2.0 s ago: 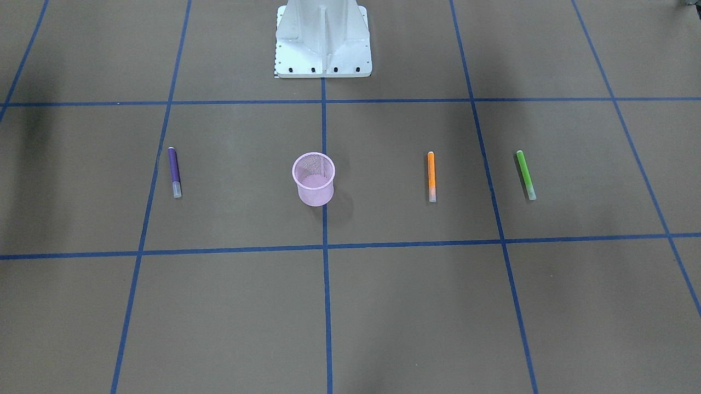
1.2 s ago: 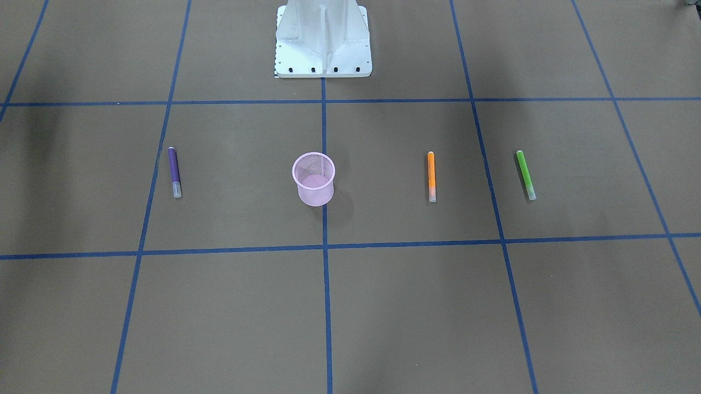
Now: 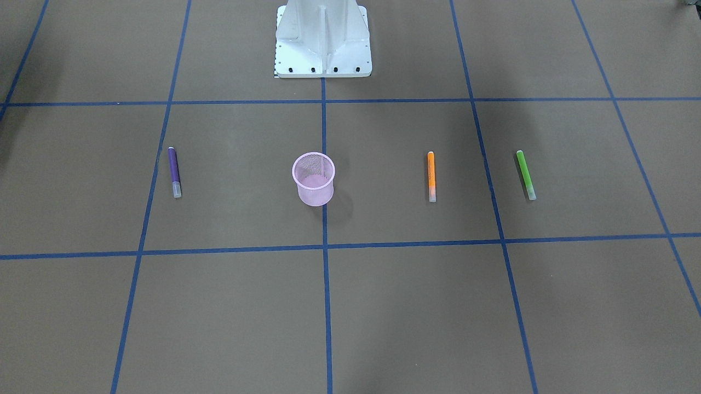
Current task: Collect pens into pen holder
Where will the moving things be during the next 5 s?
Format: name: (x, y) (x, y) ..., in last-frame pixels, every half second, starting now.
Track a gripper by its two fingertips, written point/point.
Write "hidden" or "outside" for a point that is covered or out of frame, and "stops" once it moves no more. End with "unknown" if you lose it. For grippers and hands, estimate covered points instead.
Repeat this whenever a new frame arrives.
robot's right gripper: outside outside outside outside outside outside outside outside outside (103, 187)/(95, 193) (241, 162)/(233, 167)

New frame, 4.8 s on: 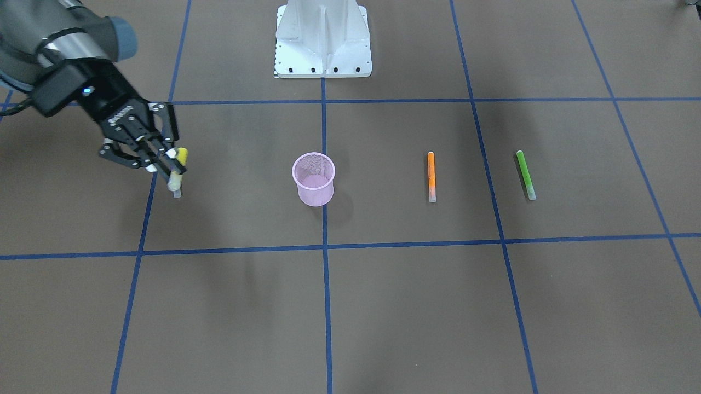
yellow pen: (177, 169) (243, 168) (303, 168) (308, 173) (314, 179) stops
robot's left gripper: outside outside outside outside outside outside (697, 165)/(653, 153) (617, 174)/(579, 169) (565, 184)/(529, 181) (551, 192)/(521, 189) (540, 192)/(522, 190)
robot's right gripper: (187, 175)/(179, 181) (280, 161)/(272, 165) (310, 175)/(302, 178) (320, 173)/(312, 176) (334, 160)/(307, 170) (335, 161)/(290, 178) (255, 184)/(204, 194) (127, 190)/(68, 207) (51, 193)/outside stops

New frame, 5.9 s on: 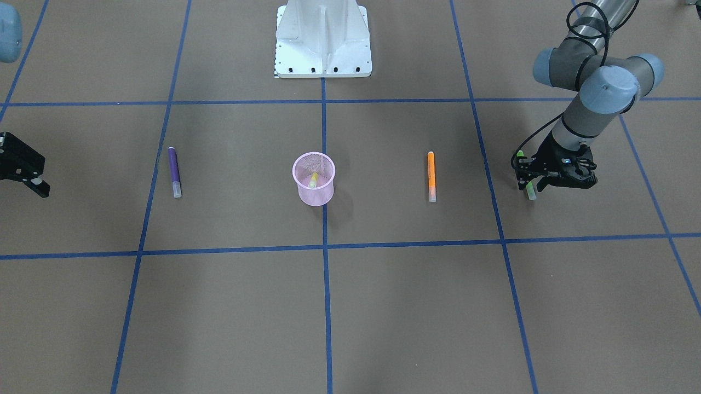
green pen: (526, 175) (527, 176) (529, 176) (528, 182) (491, 192) (439, 189) (386, 177) (333, 166) (313, 166) stops
robot's left gripper: (538, 190)/(521, 188) (537, 189)/(522, 188) (535, 190)/(527, 190) (532, 192)/(525, 191) (497, 213)/(489, 210) (429, 191)/(422, 186) (337, 152)/(331, 146) (313, 162)/(306, 157) (308, 173)/(301, 167) (323, 176)/(290, 148) (317, 152)/(281, 121)

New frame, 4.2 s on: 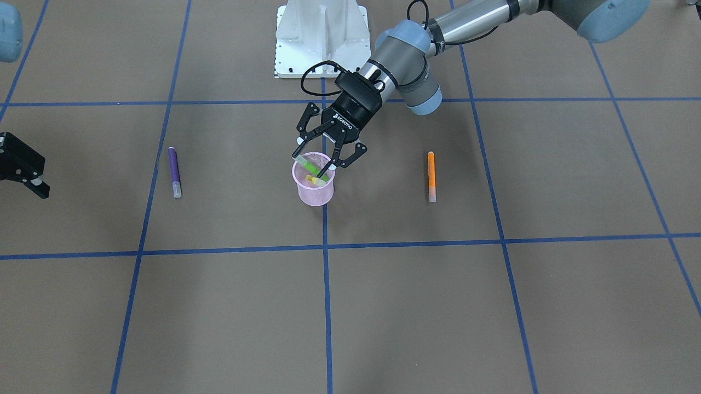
robot's left gripper: (314, 176)/(296, 161) (316, 166)/(283, 135) (334, 156)/(296, 127) (415, 153)/(371, 134) (455, 148)/(410, 133) stops
robot's right gripper: (46, 195)/outside (46, 195)/outside (72, 195)/(12, 209) (165, 197)/(114, 204) (186, 178)/(142, 186) (194, 169)/(156, 176) (196, 173)/(171, 178) (192, 176)/(173, 180) (188, 179)/(170, 182) stops

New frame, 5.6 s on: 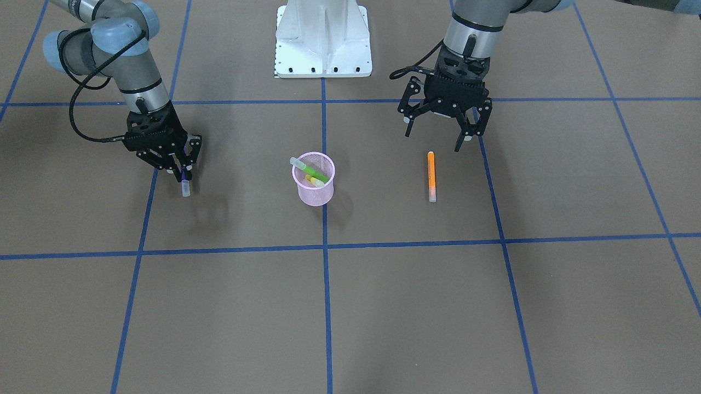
purple pen: (183, 172) (230, 170) (275, 169) (295, 173) (306, 175) stops
robot's left gripper: (454, 149)/(410, 136) (454, 150)/(410, 136) (454, 150)/(410, 136) (454, 150)/(410, 137) (454, 152)/(410, 139) (454, 152)/(410, 139) (454, 153)/(409, 139) (455, 157)/(411, 146) (452, 167)/(411, 162) (453, 186)/(415, 183) (446, 182)/(411, 179)
robot's right gripper: (190, 180)/(183, 181) (232, 185)/(224, 186) (281, 177)/(273, 179) (303, 189)/(295, 191) (313, 180)/(305, 181) (315, 174)/(307, 175) (330, 165)/(296, 171) (327, 181)/(283, 189) (264, 201)/(216, 202) (218, 203)/(167, 208) (212, 205)/(161, 210)

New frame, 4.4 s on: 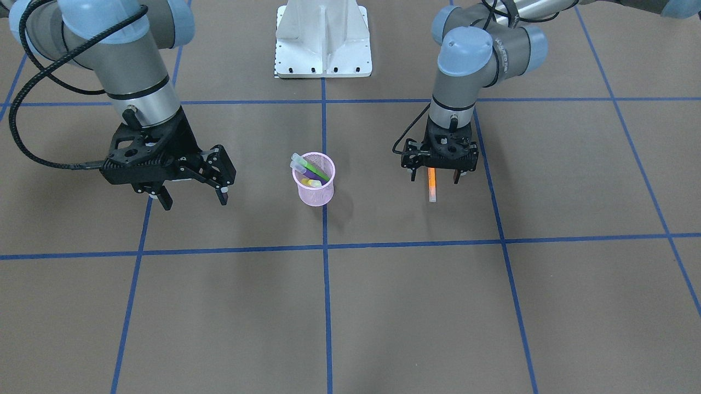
orange pen: (432, 176) (432, 176) (432, 176) (432, 176) (432, 176) (432, 176) (418, 171) (402, 165) (379, 160) (341, 158) (320, 165)
robot's left gripper: (454, 182)/(415, 179) (447, 183)/(412, 180) (441, 181)/(414, 179) (438, 184)/(418, 182) (437, 185)/(421, 184) (439, 185)/(423, 184) (435, 185)/(427, 185) (421, 181)/(414, 179) (374, 162)/(368, 157) (330, 159)/(324, 153) (316, 165)/(310, 158)
robot's right gripper: (224, 203)/(173, 207) (213, 204)/(162, 210) stops

